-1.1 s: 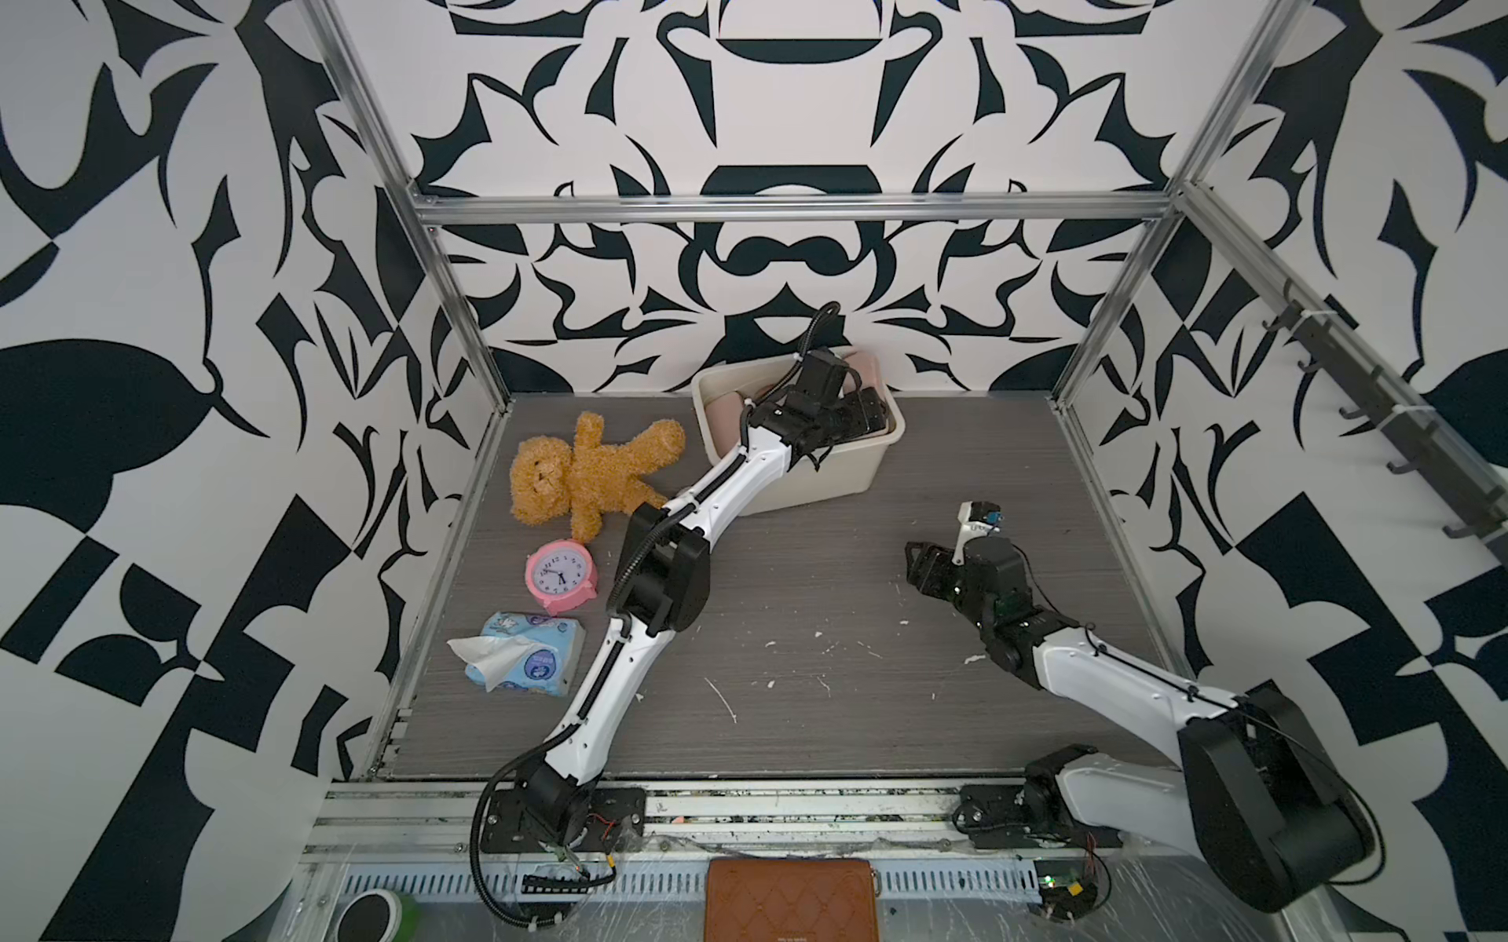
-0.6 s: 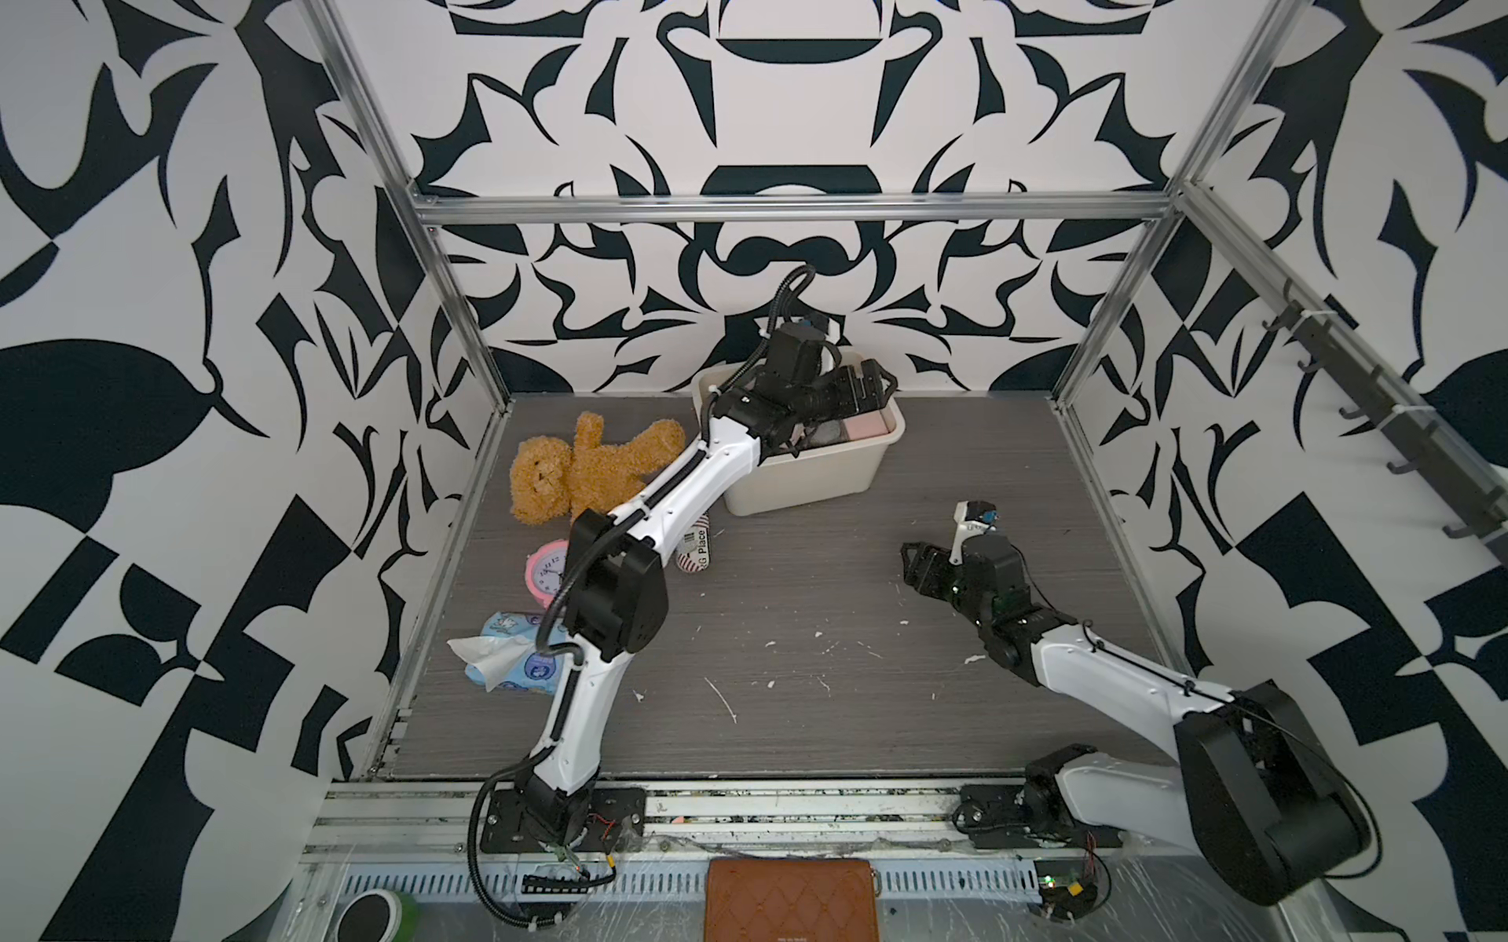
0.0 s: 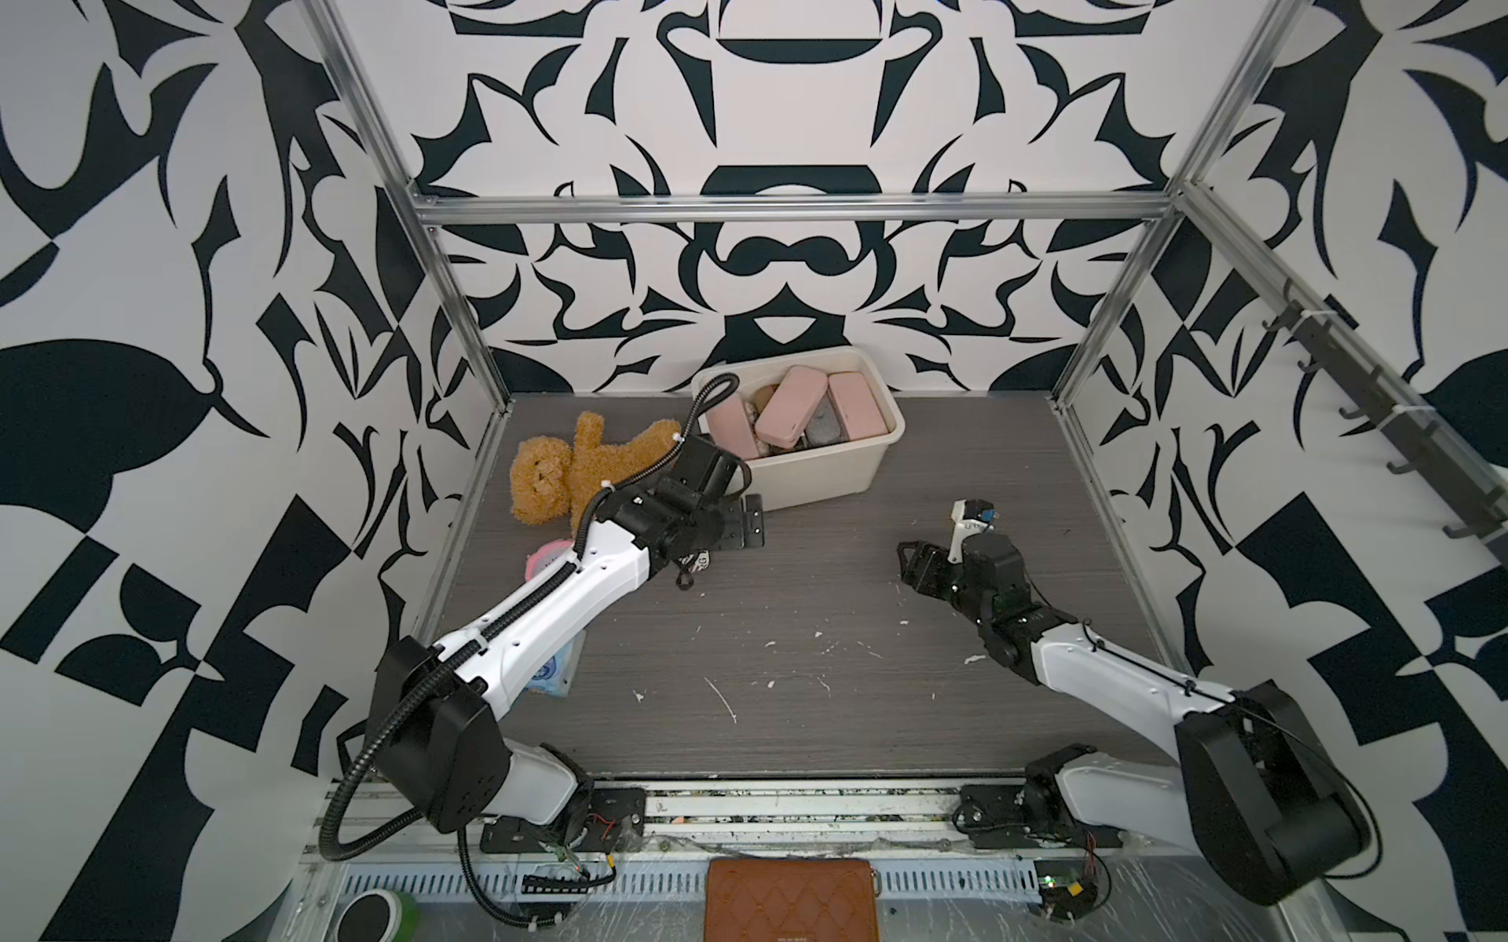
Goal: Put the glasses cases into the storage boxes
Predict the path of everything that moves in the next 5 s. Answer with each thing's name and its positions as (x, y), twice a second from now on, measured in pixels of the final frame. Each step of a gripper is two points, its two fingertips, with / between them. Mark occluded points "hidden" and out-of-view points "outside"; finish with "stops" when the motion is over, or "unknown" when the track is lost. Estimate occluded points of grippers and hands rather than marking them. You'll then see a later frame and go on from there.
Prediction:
patterned glasses case: (693, 542) hidden hidden hidden hidden hidden (728, 418) stops
left gripper: (761, 502)/(763, 542) (733, 549)/(733, 579) (736, 561)/(735, 592) (740, 574)/(736, 605) (747, 543)/(742, 574) (759, 445)/(753, 478) (769, 389)/(764, 423) (738, 395)/(739, 433) (679, 437)/(682, 477) (664, 501)/(669, 540) (652, 557)/(656, 594)

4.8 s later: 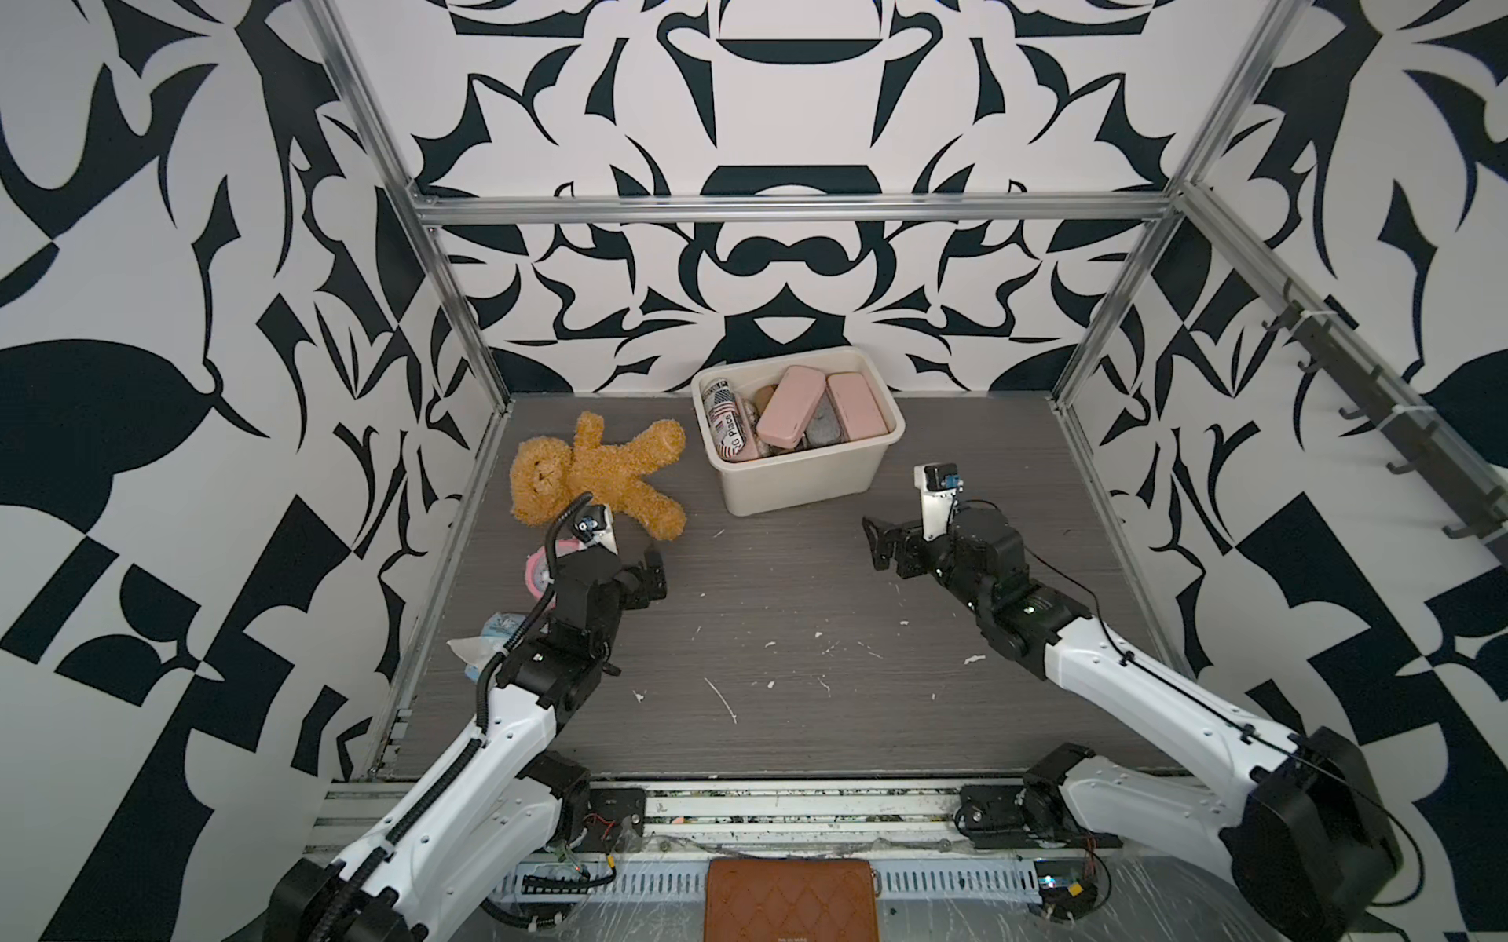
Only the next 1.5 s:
left gripper: (657, 556)/(662, 593) (643, 558)/(646, 596) (636, 539)/(636, 572) (640, 539)/(640, 572)
right gripper: (865, 523)/(877, 565) (928, 539)/(931, 582) (928, 572)/(928, 608) (946, 541)/(944, 576)

